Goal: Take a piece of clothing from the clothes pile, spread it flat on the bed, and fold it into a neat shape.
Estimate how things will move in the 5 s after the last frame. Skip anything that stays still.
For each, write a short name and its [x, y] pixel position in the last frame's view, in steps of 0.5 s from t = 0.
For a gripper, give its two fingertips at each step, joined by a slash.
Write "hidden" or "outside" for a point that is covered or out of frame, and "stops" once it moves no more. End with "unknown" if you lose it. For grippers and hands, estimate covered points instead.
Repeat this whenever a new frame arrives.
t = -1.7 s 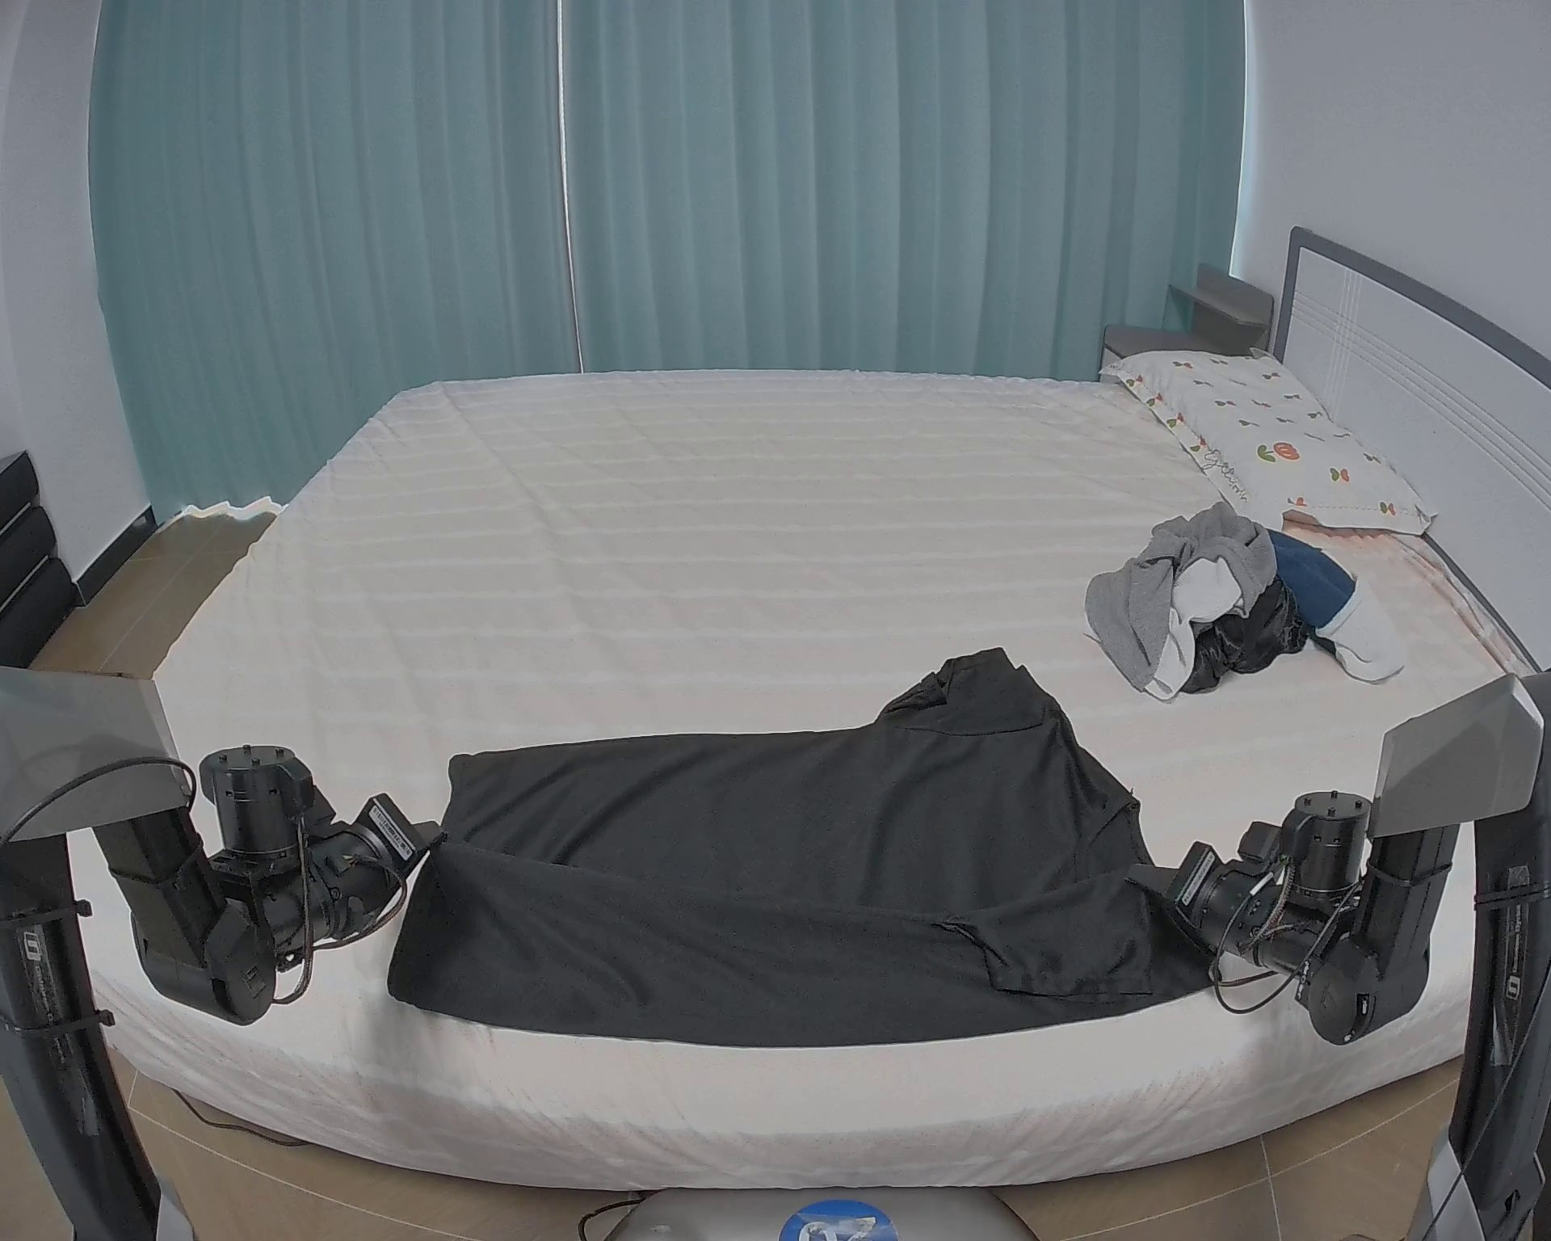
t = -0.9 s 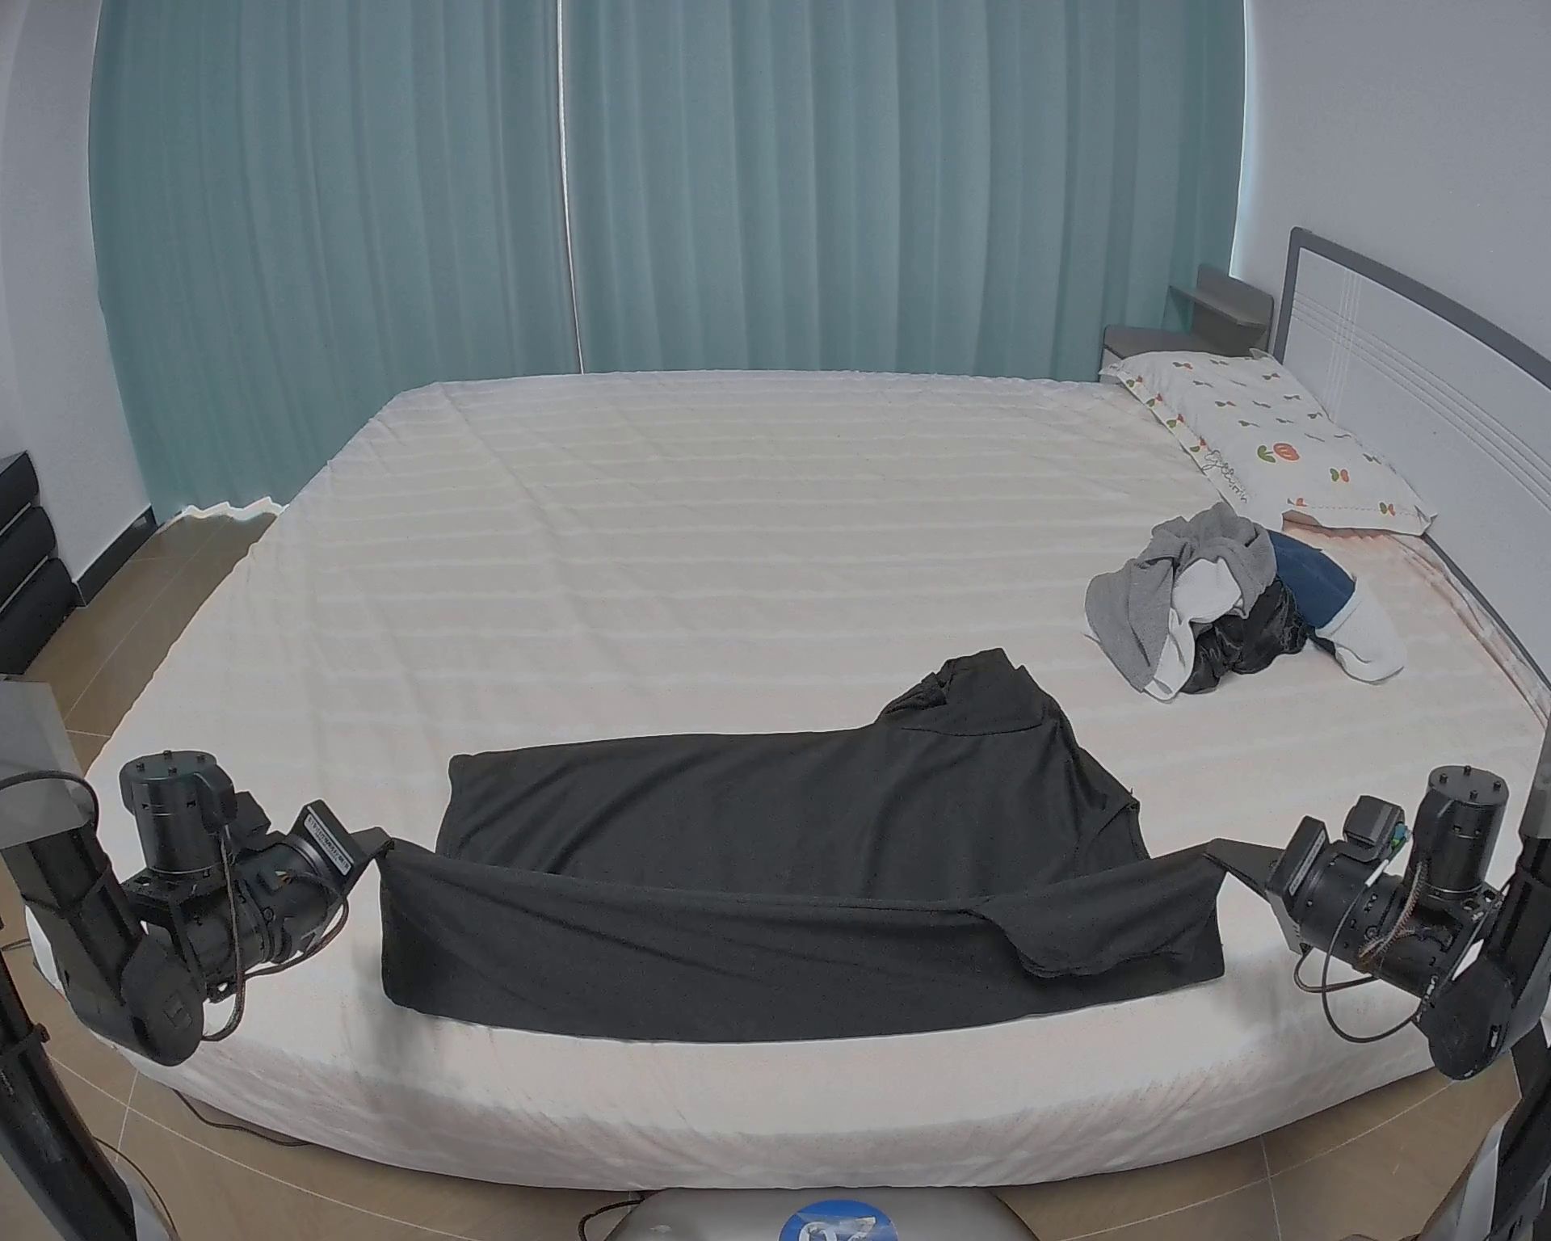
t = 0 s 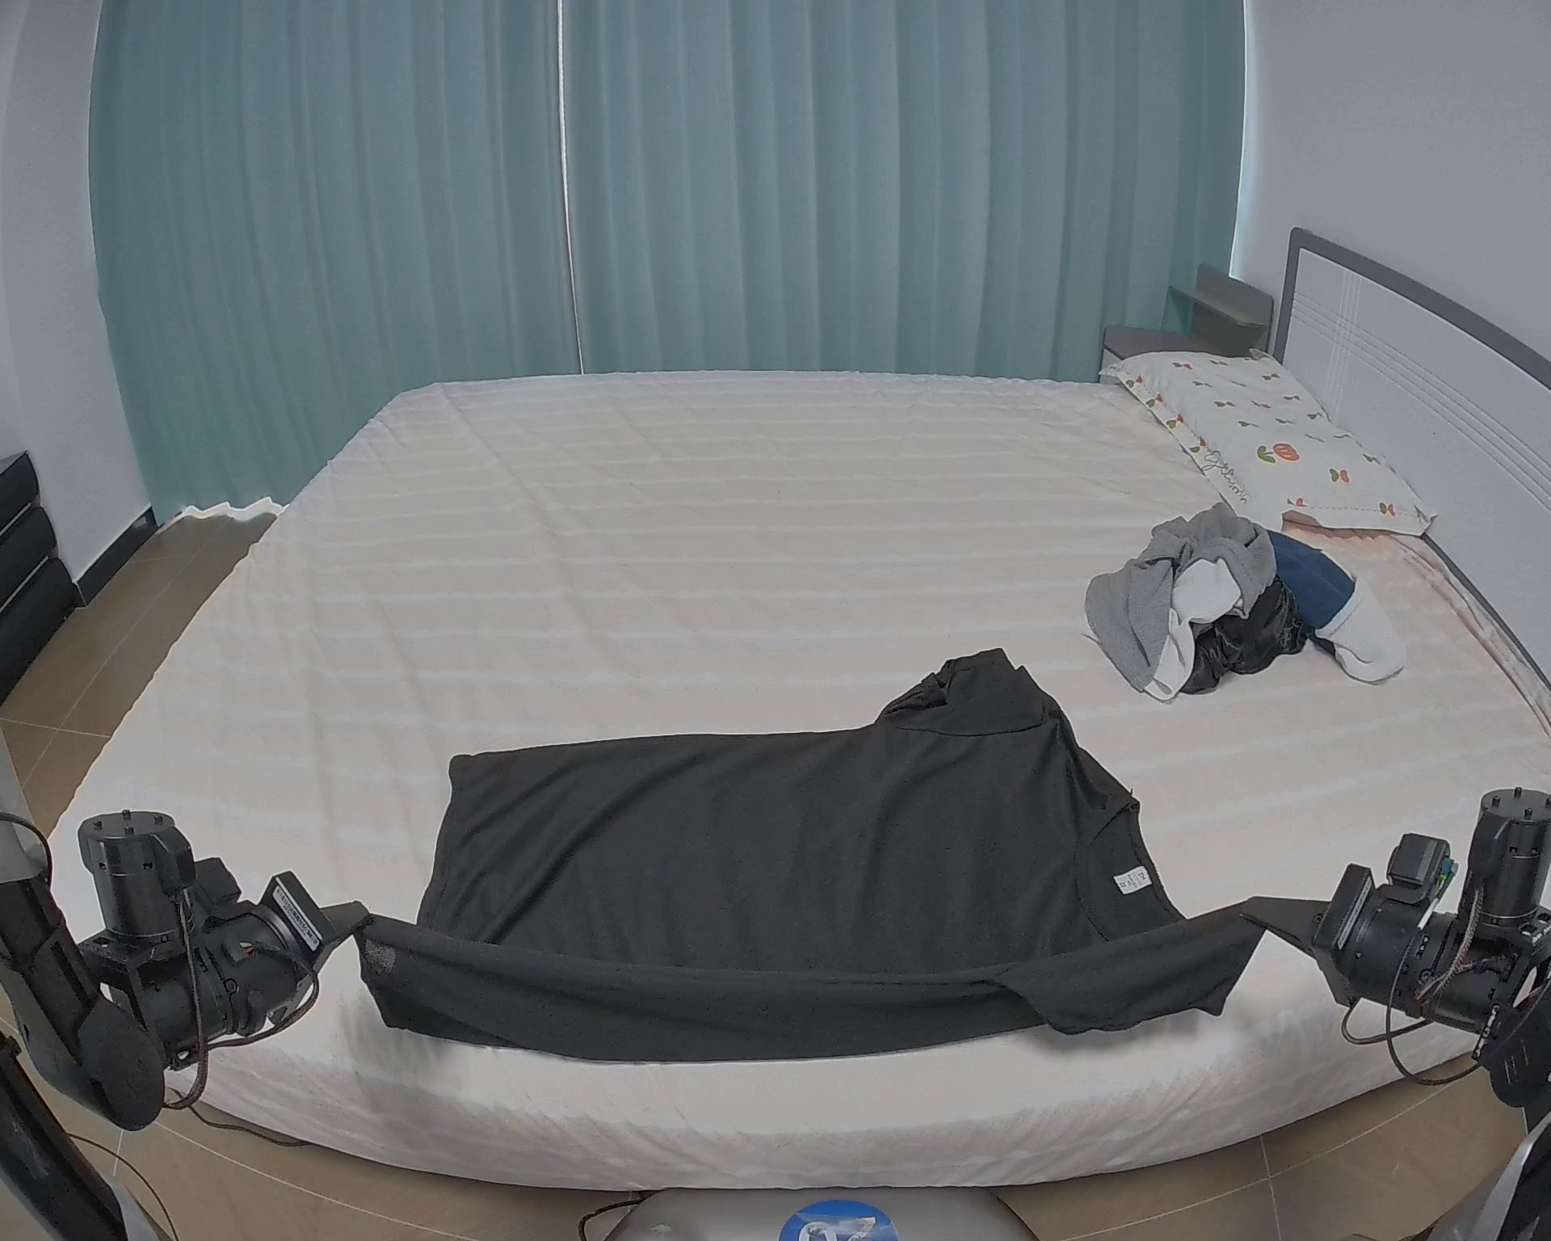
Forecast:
black T-shirt: [812, 880] [811, 881] [809, 882] [807, 880] [807, 881] [807, 882] [807, 885] [807, 909] [807, 928] [807, 943] [807, 941]
robot's left gripper: [360, 916]/[363, 912] [363, 949]/[367, 945] [383, 919]/[386, 915] [410, 907]/[414, 903] [433, 922]/[437, 919] [411, 946]/[462, 886] [356, 901]/[384, 813] [349, 875]/[367, 782] [368, 859]/[393, 769] [386, 774]/[435, 694] [414, 804]/[474, 735]
robot's right gripper: [1254, 898]/[1256, 901] [1267, 928]/[1269, 931] [1233, 852]/[1235, 855] [1178, 842]/[1182, 845] [1156, 853]/[1159, 855] [1140, 811]/[1172, 876] [1208, 794]/[1217, 877] [1213, 794]/[1219, 878] [1199, 805]/[1208, 887] [1191, 815]/[1204, 894] [1177, 833]/[1196, 905]

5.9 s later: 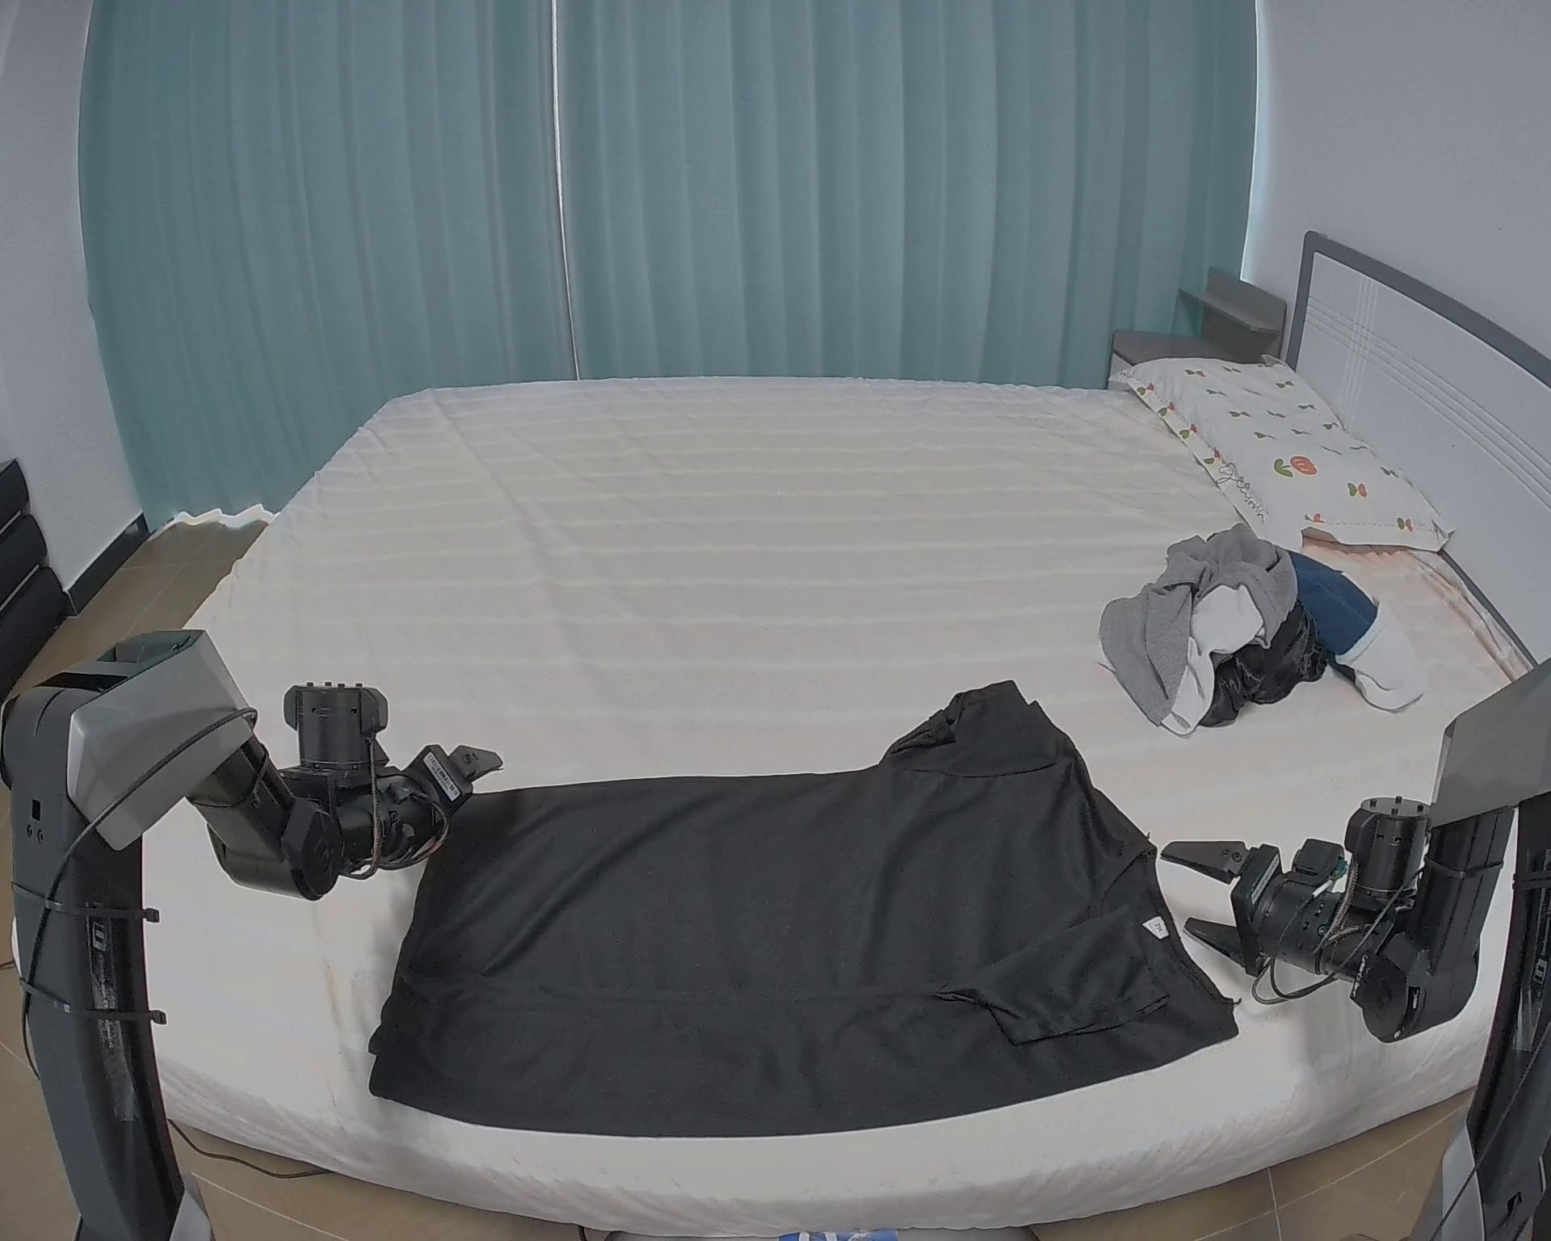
robot's left gripper: [437, 822]/[497, 762] [448, 778]/[451, 774] [442, 777]/[445, 773] [444, 783]/[447, 779] [445, 784]/[447, 780] [442, 783]/[445, 779] [433, 774]/[436, 770] [419, 749]/[421, 745] [412, 756]/[414, 752] [408, 777]/[410, 773] [399, 783]/[401, 779]
robot's right gripper: [1171, 842]/[1192, 913] [1174, 831]/[1199, 902] [1124, 778]/[1168, 844] [1061, 694]/[1124, 750] [1030, 711]/[1096, 761] [1069, 734]/[1072, 737] [1094, 724]/[1097, 727] [1123, 699]/[1125, 702] [1125, 722]/[1128, 726] [1138, 755]/[1141, 758] [1156, 793]/[1158, 796]

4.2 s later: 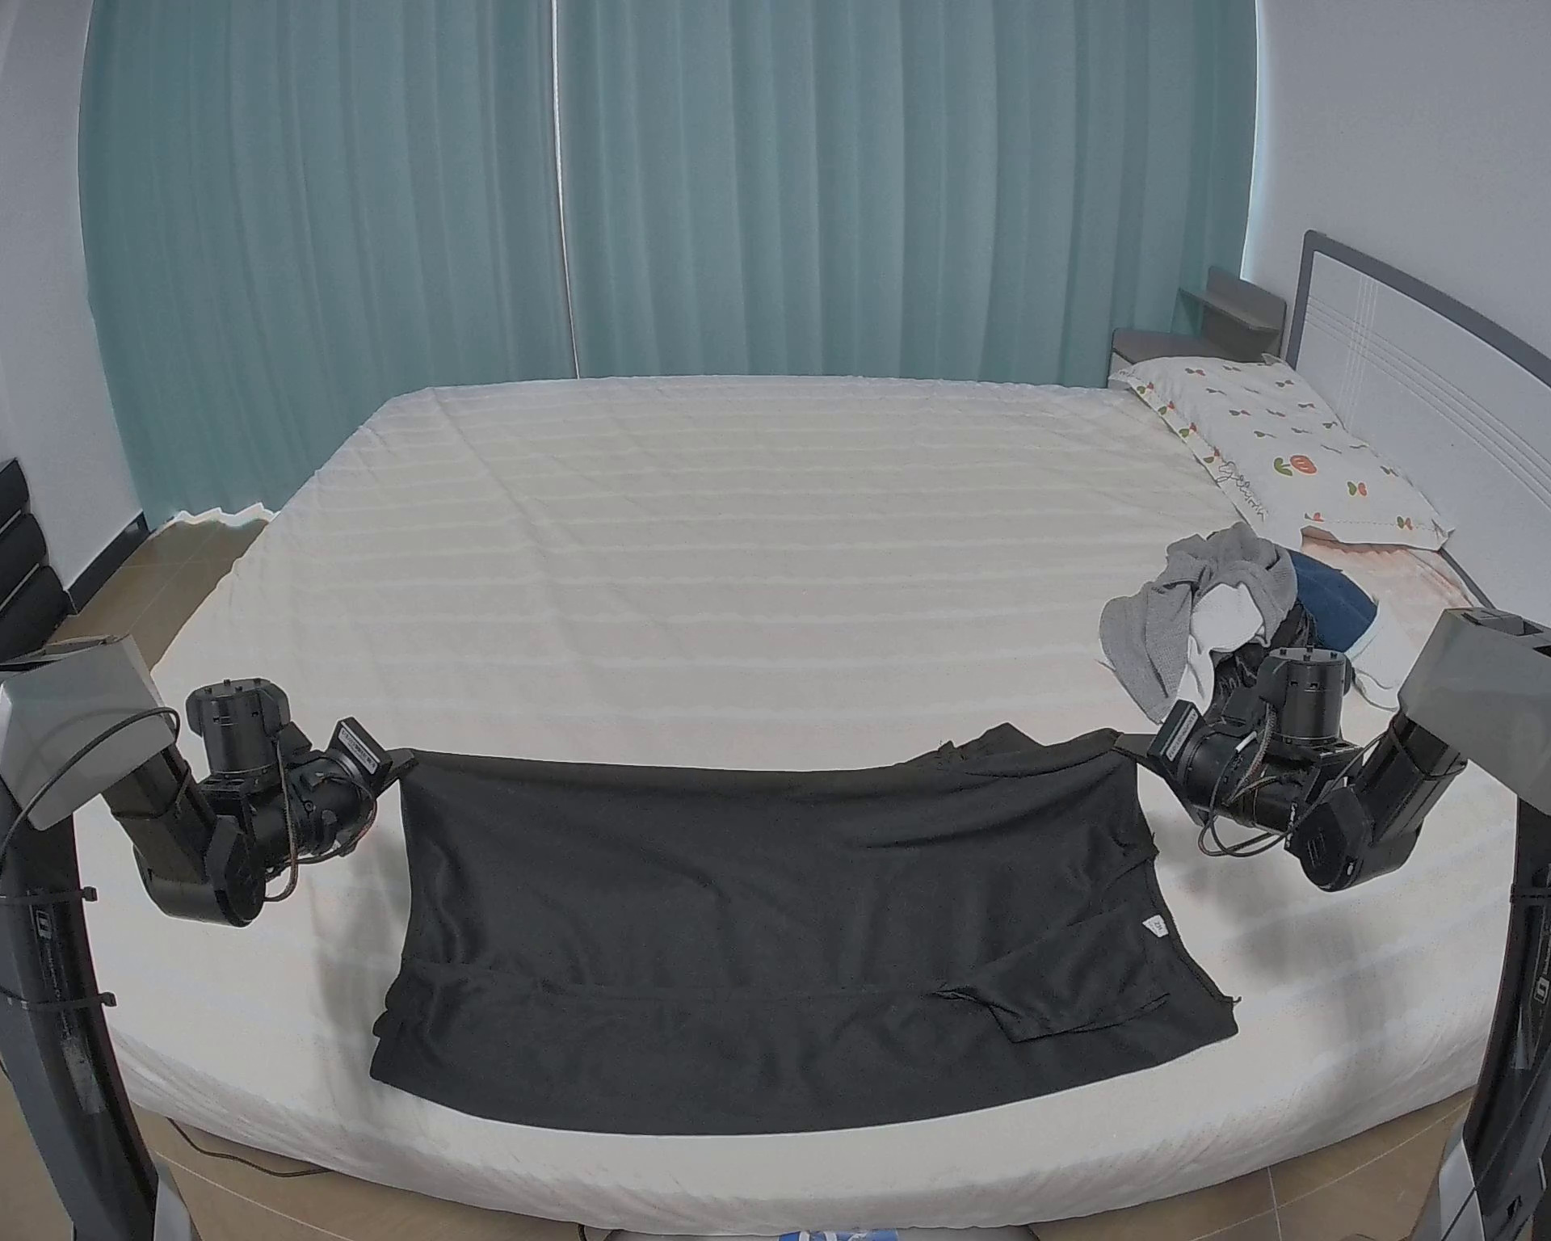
black T-shirt: [792, 936] [792, 948] [792, 956] [792, 964] [794, 973] [799, 984] stops
robot's left gripper: [406, 760]/[408, 756] [405, 776]/[408, 772] [390, 742]/[392, 738] [393, 757]/[394, 754] [385, 819]/[386, 816] [386, 857]/[389, 856] [400, 910]/[403, 910] [386, 916]/[428, 918] [375, 871]/[397, 823] [406, 890]/[453, 825] [420, 867]/[468, 808]
robot's right gripper: [1128, 735]/[1131, 738] [1147, 772]/[1149, 775] [1131, 744]/[1133, 746] [1134, 792]/[1136, 795] [1161, 846]/[1163, 848] [1171, 883]/[1173, 884] [1163, 909]/[1166, 910] [1145, 898]/[1181, 919] [1170, 827]/[1201, 877] [1157, 822]/[1196, 878] [1143, 823]/[1184, 879]

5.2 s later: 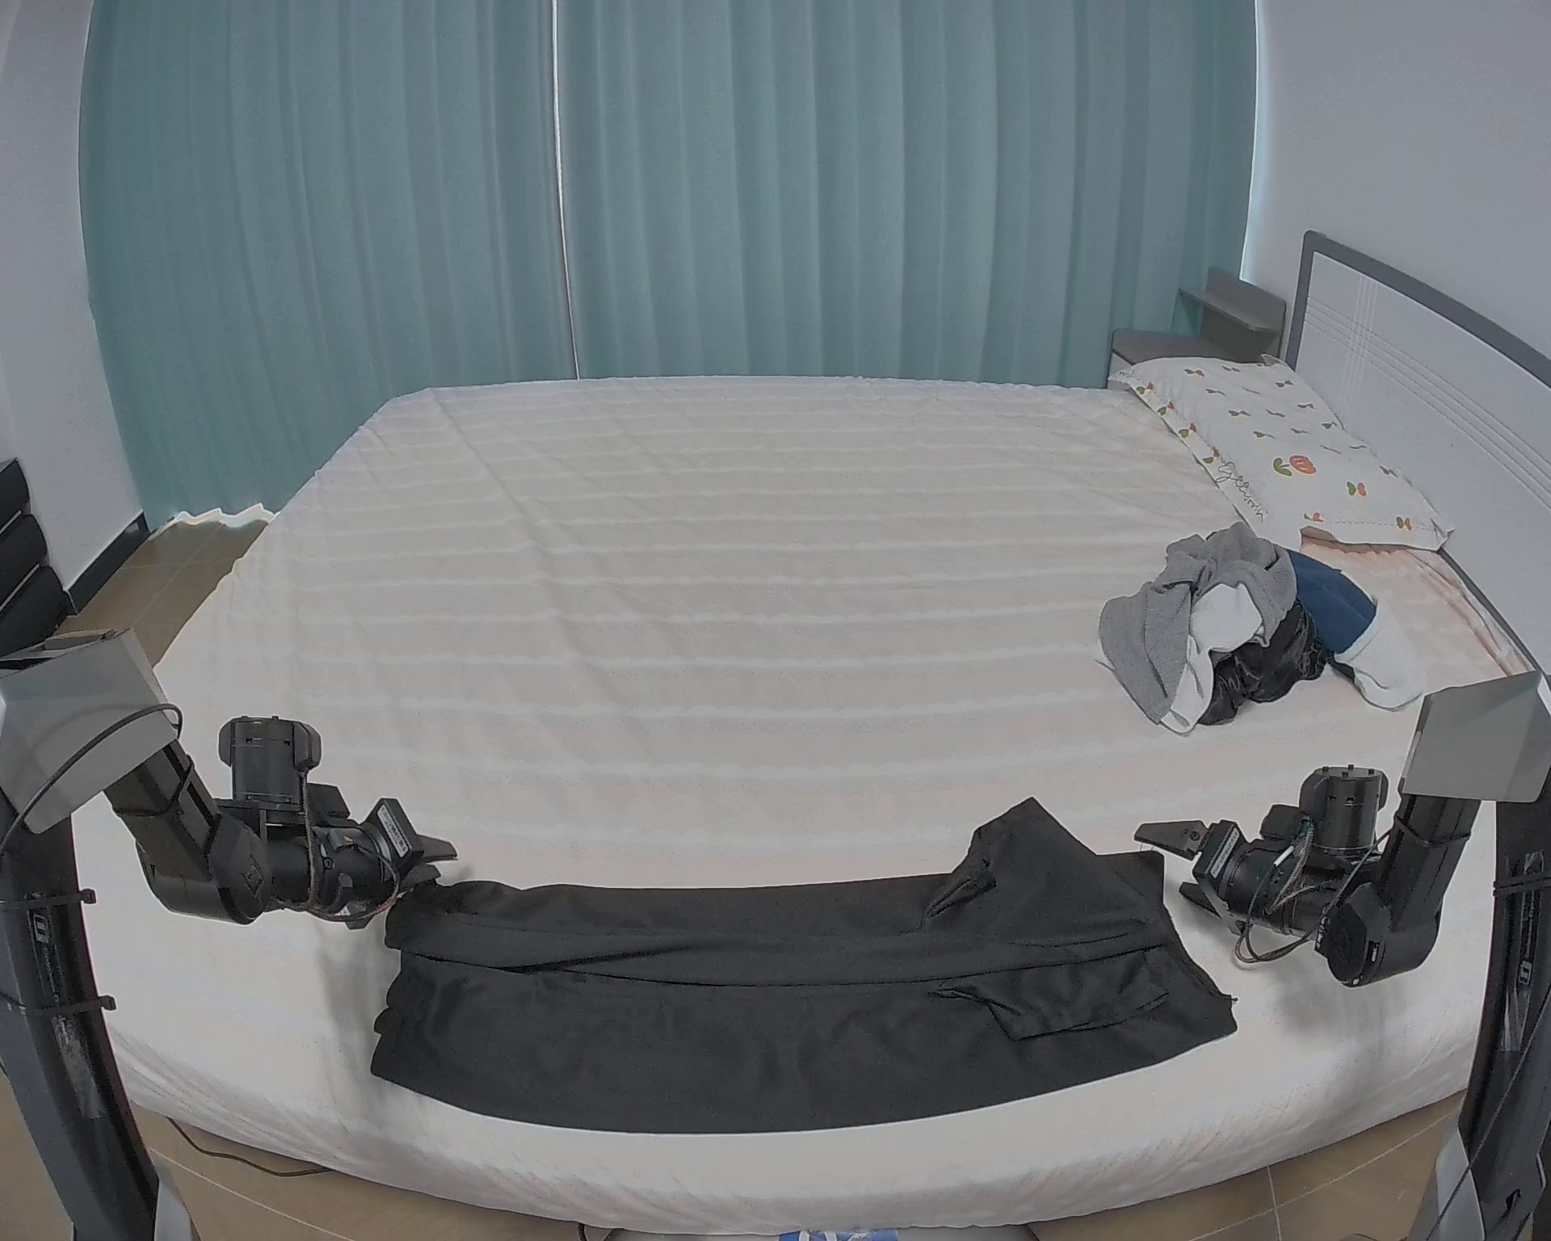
black T-shirt: [805, 989] [805, 989] [805, 989] [805, 989] [803, 988] [800, 986] [803, 978] [810, 959] stops
robot's left gripper: [438, 868]/[450, 855] [413, 845]/[416, 841] [407, 890]/[462, 827] [425, 891]/[463, 856] [414, 864]/[418, 861] [407, 867]/[411, 864] [409, 869]/[413, 865] [420, 851]/[424, 848] [411, 865]/[449, 828] [402, 843]/[447, 775] [403, 845]/[449, 777]
robot's right gripper: [1141, 826]/[1182, 882] [1137, 830]/[1180, 886] [1135, 835]/[1179, 890] [1133, 835]/[1178, 890] [1134, 816]/[1175, 875] [1132, 810]/[1172, 870] [1131, 841]/[1134, 845] [1152, 806]/[1155, 809] [1136, 779]/[1169, 827] [1109, 750]/[1155, 798] [1051, 797]/[1107, 833]

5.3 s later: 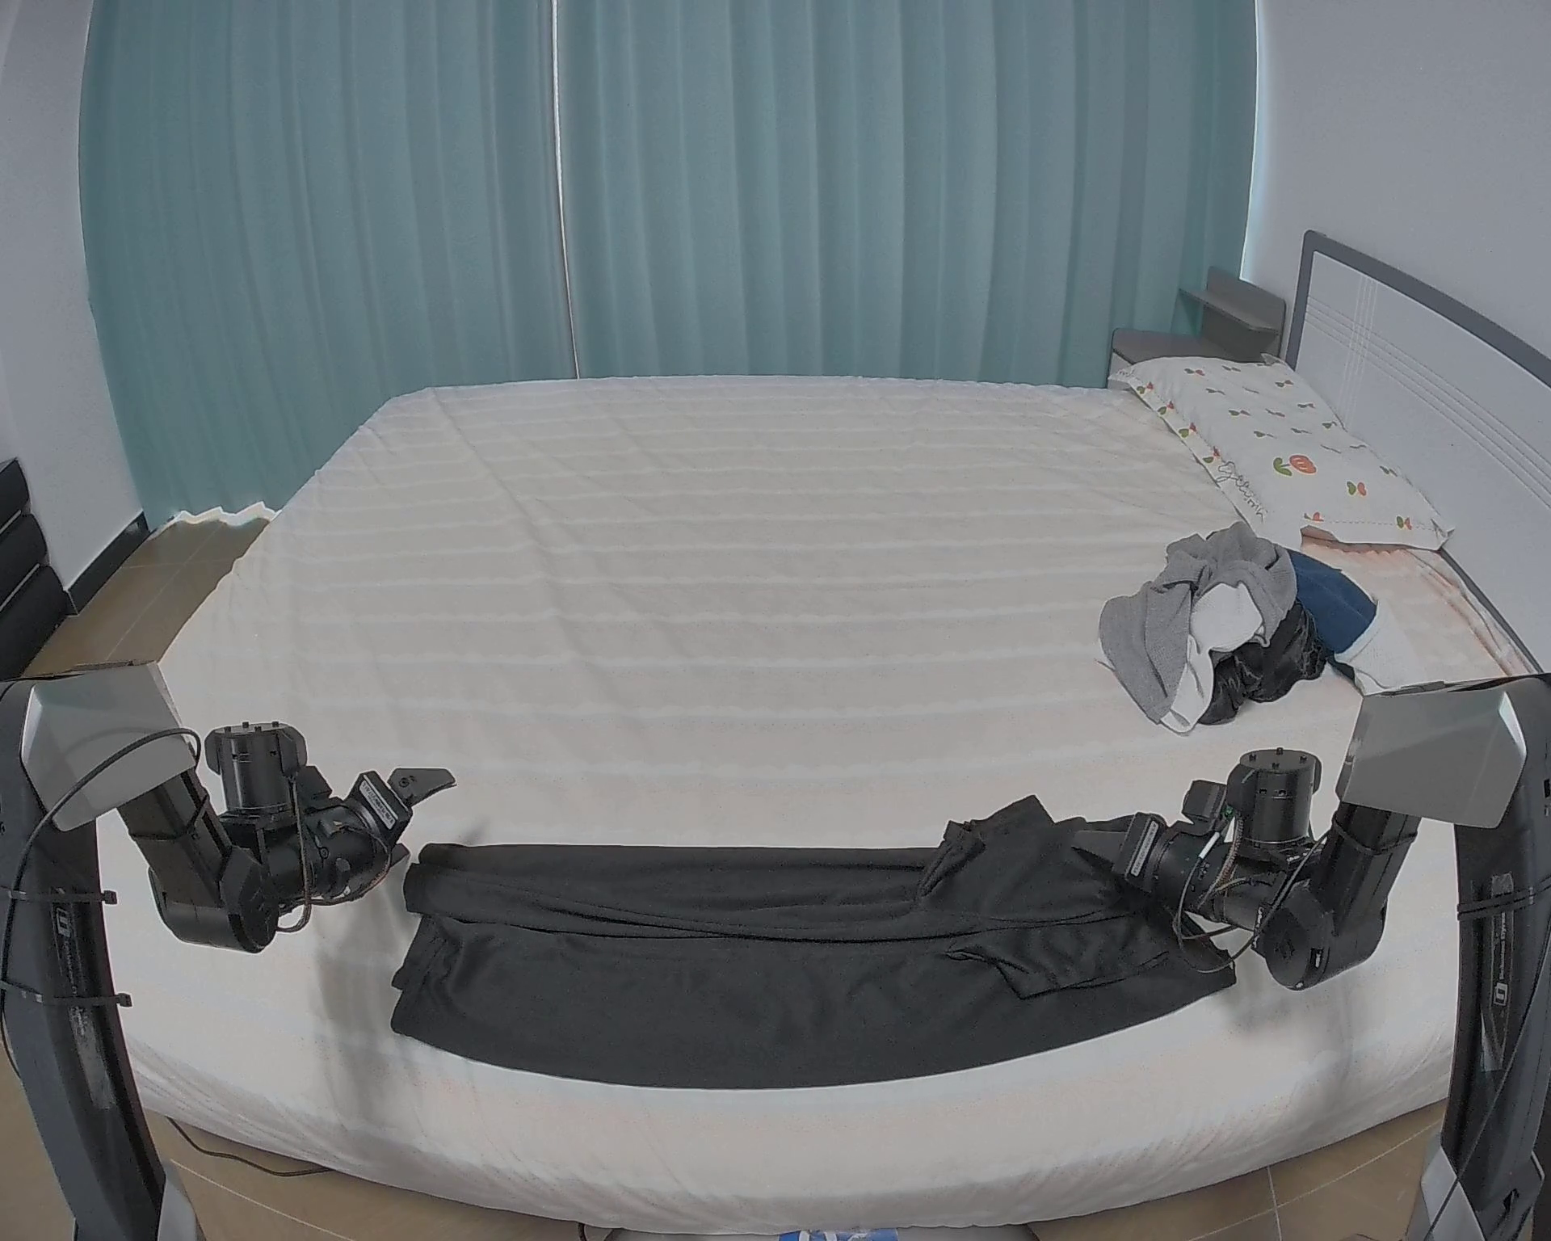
black T-shirt: [814, 950] [814, 952] [814, 953] [813, 941] [811, 923] [809, 906] [809, 902] [809, 898] stops
robot's left gripper: [404, 845]/[449, 777] [404, 846]/[449, 778] [403, 849]/[448, 781] [397, 863]/[447, 793] [387, 902]/[440, 824] [392, 970]/[451, 893] [418, 963]/[484, 894] [426, 956]/[430, 952] [422, 945]/[425, 941] stops
robot's right gripper: [1083, 831]/[1092, 836] [1116, 869]/[1119, 870] [1121, 894]/[1125, 894] [1110, 848]/[1167, 867] [1152, 857]/[1201, 911] [1149, 894]/[1190, 967] [1133, 924]/[1178, 994] [1134, 934]/[1184, 1003] [1133, 892]/[1176, 968] [1167, 932]/[1170, 936] [1178, 949]/[1180, 953]

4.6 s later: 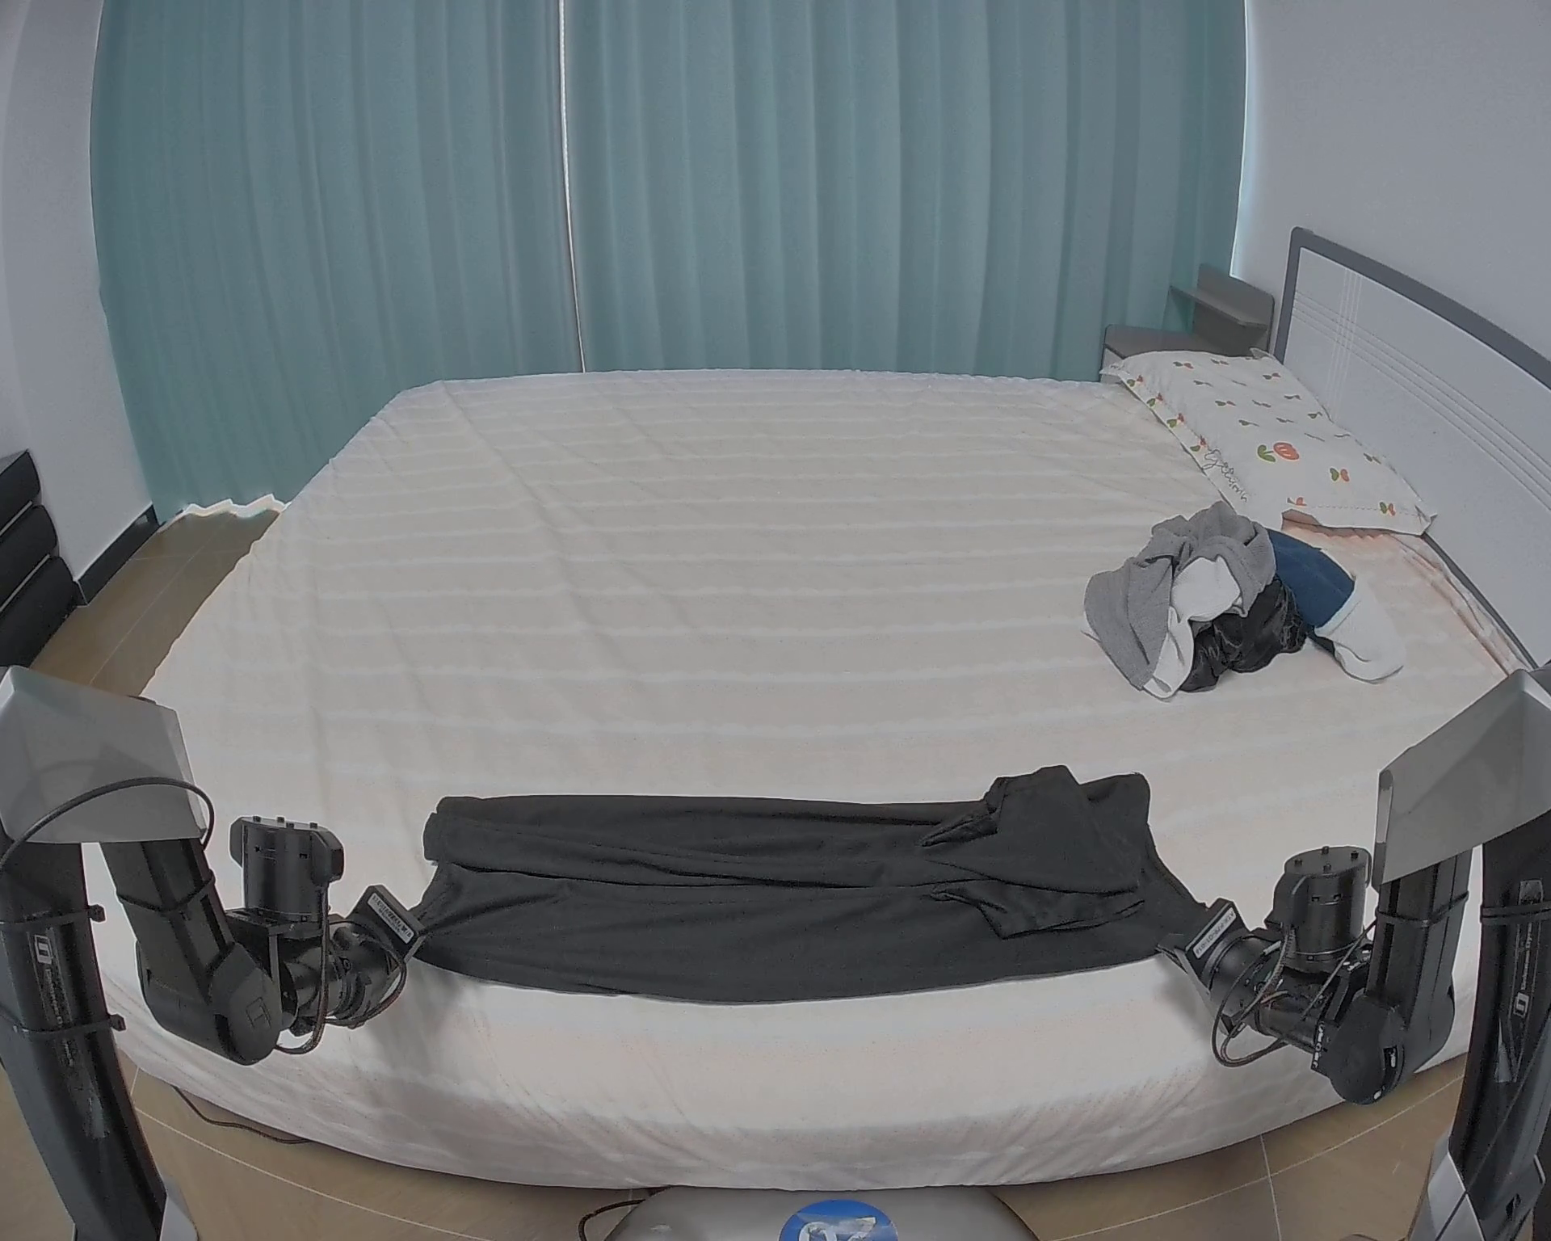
robot's left gripper: [413, 941]/[416, 937] [411, 950]/[415, 946] [386, 976]/[436, 912] [364, 951]/[407, 870] [362, 948]/[405, 867] [362, 944]/[405, 863] [364, 946]/[407, 865] [364, 947]/[408, 866] [364, 946]/[407, 865] [364, 944]/[407, 862] [364, 927]/[404, 844]
robot's right gripper: [1168, 934]/[1170, 938] [1178, 950]/[1180, 954] [1123, 899]/[1164, 973] [1053, 842]/[1095, 918] [1047, 858]/[1089, 932] [1061, 885]/[1068, 896] [1069, 898]/[1072, 901] [1074, 914]/[1083, 925] [1080, 863]/[1128, 937] [1085, 805]/[1123, 887] [1110, 830]/[1144, 911]

